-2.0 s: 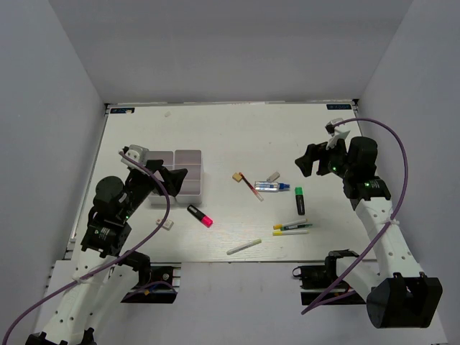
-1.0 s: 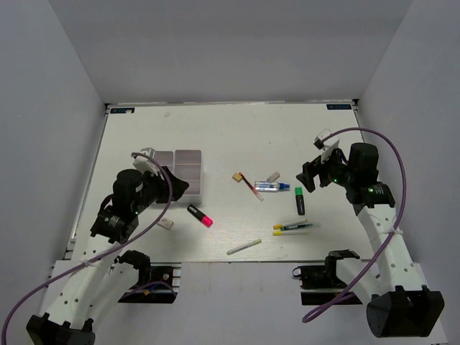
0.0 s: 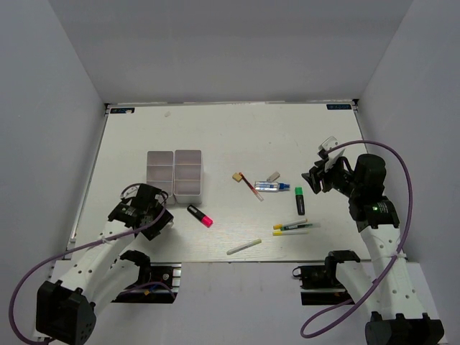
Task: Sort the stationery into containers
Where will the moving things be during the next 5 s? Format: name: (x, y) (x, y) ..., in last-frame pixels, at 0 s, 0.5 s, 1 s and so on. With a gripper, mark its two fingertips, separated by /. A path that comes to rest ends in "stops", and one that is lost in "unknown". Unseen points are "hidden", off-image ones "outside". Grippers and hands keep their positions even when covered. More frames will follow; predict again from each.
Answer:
white eraser: (165, 224) hidden hidden hidden (171, 216) (171, 172) hidden hidden hidden hidden hidden
robot's left gripper: (158, 232)/(170, 221) (157, 229)/(170, 216) (157, 227)/(169, 215) (160, 224)/(166, 219) (167, 219)/(173, 213) (168, 171)/(173, 165) (163, 157)/(167, 151) (156, 159)/(159, 152) (156, 163)/(160, 151) (159, 154)/(169, 139) (177, 166)/(196, 166)
robot's right gripper: (302, 173)/(314, 163) (301, 175)/(314, 164) (301, 176)/(314, 165) (302, 176)/(314, 165) (301, 177)/(313, 165) (301, 177)/(313, 165) (301, 177)/(313, 165) (300, 178)/(313, 166) (300, 178)/(313, 166) (298, 179)/(311, 166) (259, 175)/(268, 159)

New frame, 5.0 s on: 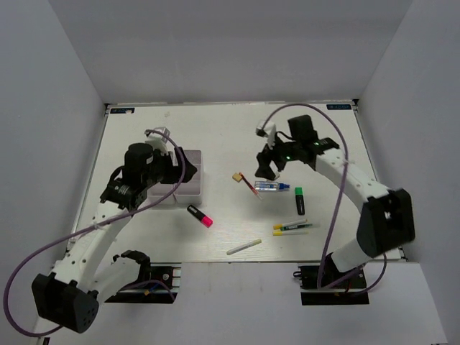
tan eraser: (236, 177) (236, 177) (236, 177) hidden hidden hidden hidden hidden (188, 158) (187, 157) hidden
robot's left gripper: (176, 169)/(196, 169) (171, 173)/(191, 179) (172, 174)/(192, 180) (172, 174)/(193, 181) (172, 174)/(192, 181) (172, 174)/(192, 181) (172, 174)/(192, 181) (171, 174)/(191, 182) (170, 172)/(189, 185) stops
robot's right gripper: (255, 174)/(264, 158) (232, 175)/(238, 166) (231, 178)/(237, 170) (234, 180)/(239, 173) (231, 182)/(236, 173) (231, 183)/(235, 176) (235, 183)/(237, 180) (225, 168)/(226, 164) (192, 160)/(192, 156) (190, 161)/(191, 157) (190, 164)/(191, 150)

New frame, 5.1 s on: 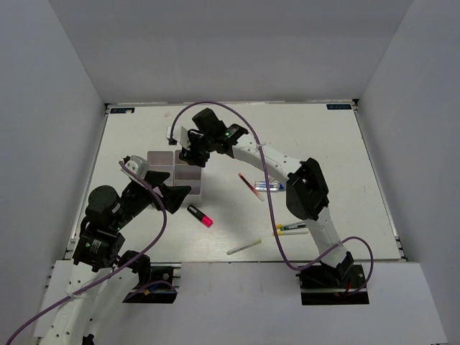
clear bottle with blue cap: (272, 186) (272, 186) (272, 186) (272, 186) (272, 186) (272, 186) (272, 186) (271, 187) (270, 192) (268, 196) (268, 196)
robot's left gripper: (170, 173)/(190, 186) (181, 180)/(181, 180) (184, 183)/(198, 189) (175, 181)/(191, 189) (164, 180)/(182, 189) (166, 180)/(185, 188) (170, 180)/(188, 187) stops
robot's right gripper: (190, 163)/(191, 151) (222, 155)/(222, 155) (280, 201)/(282, 191) (306, 189)/(314, 180) (317, 183)/(327, 177) (303, 177)/(312, 170) (286, 171)/(296, 160) (282, 180)/(290, 167) (280, 190)/(287, 175) (278, 184)/(280, 167) (277, 185)/(272, 173)

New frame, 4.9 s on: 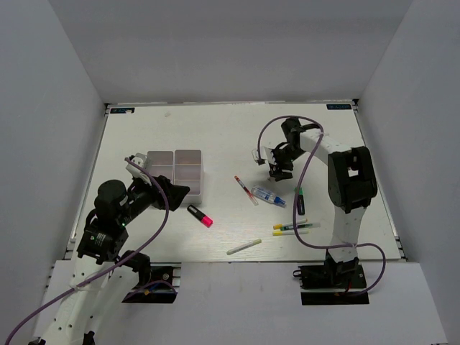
grey eraser: (274, 178) (272, 178) (246, 161) (206, 149) (186, 156) (188, 155) hidden hidden hidden hidden hidden
robot's left gripper: (170, 180)/(189, 187) (170, 180)/(189, 187) (171, 180)/(189, 187) (170, 180)/(188, 189) (171, 179)/(188, 189) (171, 179)/(188, 189) (173, 178)/(192, 186) (200, 181)/(215, 183) (211, 214)/(226, 214) (201, 225)/(219, 218) (196, 224)/(212, 215)
robot's right gripper: (276, 181)/(272, 167) (274, 182)/(273, 180) (256, 165)/(256, 162) (207, 150)/(207, 147) (187, 158)/(188, 156) (187, 157)/(188, 149) (201, 161)/(204, 153) (262, 150)/(263, 149) (270, 159)/(274, 156) (272, 167)/(279, 163) (274, 166)/(281, 162)

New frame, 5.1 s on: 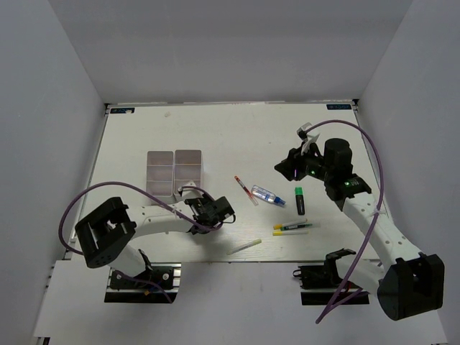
pink-capped highlighter: hidden hidden hidden (216, 238) hidden hidden hidden hidden (170, 171) stops
robot's left gripper: (197, 223)/(212, 214) (200, 220)/(211, 214) (202, 222)/(209, 218) (214, 241)/(222, 238) (216, 221)/(224, 219) (191, 186)/(197, 181) (184, 164)/(189, 157) (174, 168)/(176, 160) (172, 174)/(173, 166) stops
robot's right gripper: (275, 166)/(281, 162) (278, 164)/(285, 161) (281, 167)/(287, 163) (282, 165)/(288, 161) (283, 164)/(289, 160) (284, 163)/(290, 160) (288, 162)/(293, 159) (290, 163)/(295, 160) (293, 162)/(299, 159) stops

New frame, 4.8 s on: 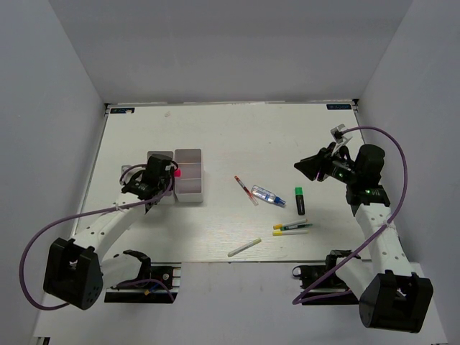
green-capped highlighter: (300, 201) (300, 201) (300, 201) (300, 201) (300, 201) (300, 201) (288, 185) (242, 173) (198, 165) (162, 159) (159, 167)
robot's left gripper: (170, 176)/(171, 168) (170, 178)/(170, 167) (175, 170)/(186, 153) (168, 164)/(191, 162) (158, 170)/(182, 172) (159, 170)/(183, 172) (160, 170)/(183, 172) (158, 169)/(182, 174) (152, 165)/(176, 172) (148, 165)/(173, 172) (148, 166)/(172, 172)
robot's right gripper: (295, 163)/(300, 160) (296, 163)/(302, 160) (290, 169)/(301, 161) (296, 179)/(310, 173) (294, 190)/(306, 185) (293, 200)/(303, 196) (289, 191)/(294, 189) (236, 166)/(238, 161) (193, 166)/(193, 160) (159, 161)/(157, 154) (155, 168)/(153, 161)

